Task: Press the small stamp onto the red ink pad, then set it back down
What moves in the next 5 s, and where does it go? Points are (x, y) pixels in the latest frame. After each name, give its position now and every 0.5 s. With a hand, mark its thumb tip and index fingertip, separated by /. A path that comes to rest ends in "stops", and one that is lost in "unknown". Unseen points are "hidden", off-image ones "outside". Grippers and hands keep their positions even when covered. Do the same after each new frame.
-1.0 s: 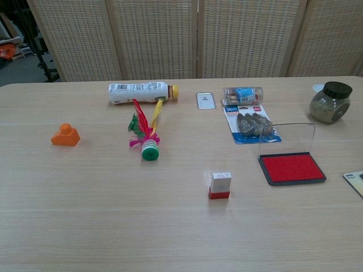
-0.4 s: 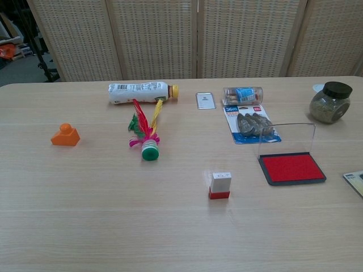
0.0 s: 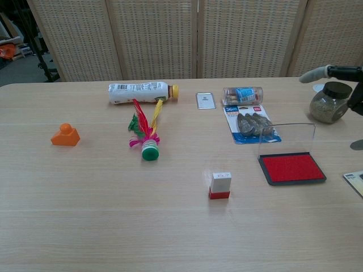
small white and red stamp: (220, 186) (220, 186) (220, 186) (220, 186) (220, 186) (220, 187) (218, 180) (263, 142) (285, 148) (286, 154) (287, 157)
right robot hand: (352, 146)/(301, 80) (280, 171)/(248, 138) (252, 196)/(227, 166) (243, 193)/(226, 169) (230, 189)/(218, 174) (227, 186)/(221, 177) (226, 177)/(220, 168) (272, 137)/(267, 129) (294, 143)/(289, 135) (294, 149)/(290, 142) (294, 151)/(290, 144)

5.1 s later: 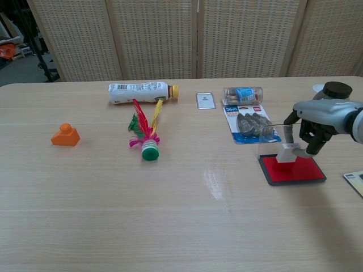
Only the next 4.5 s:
small white and red stamp: (287, 157) (289, 159) (290, 159) (280, 151) (257, 148) (234, 173) (237, 180) (239, 182) stops
right robot hand: (294, 151)/(290, 144) (297, 155)/(293, 148) (297, 156)/(294, 149) (288, 147)/(284, 139) (265, 144)/(261, 135) (241, 170)/(237, 161) (243, 177)/(238, 168) (242, 174)/(236, 168) (246, 175)/(235, 167) (297, 119)/(268, 76)

